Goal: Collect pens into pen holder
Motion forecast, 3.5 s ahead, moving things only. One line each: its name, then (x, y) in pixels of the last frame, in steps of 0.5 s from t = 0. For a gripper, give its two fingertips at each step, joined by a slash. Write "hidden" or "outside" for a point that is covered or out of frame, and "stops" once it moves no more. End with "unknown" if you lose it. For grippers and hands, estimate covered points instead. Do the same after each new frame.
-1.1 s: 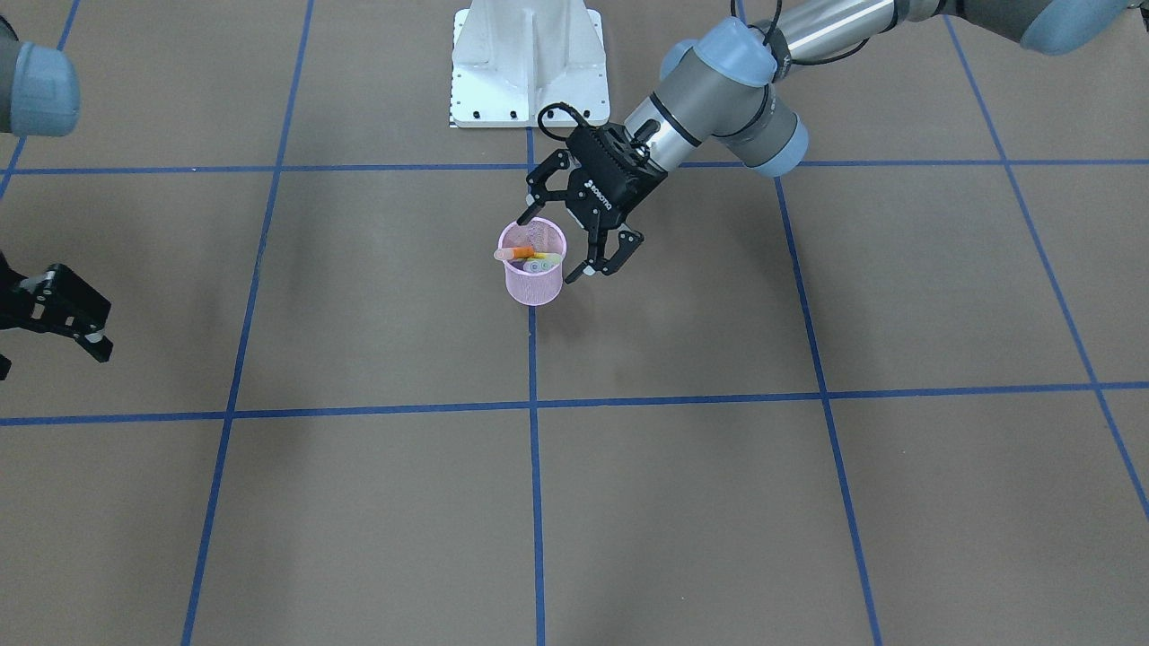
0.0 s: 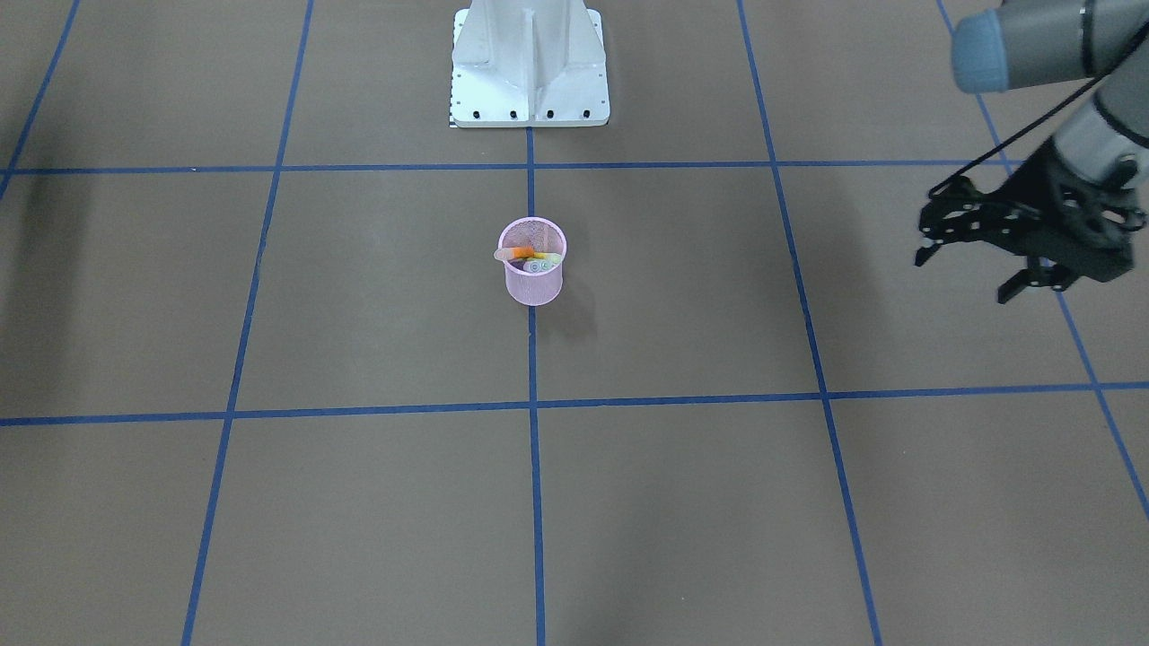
robot's left gripper: (986, 299)/(911, 264) outside/(1097, 248) outside outside outside stops

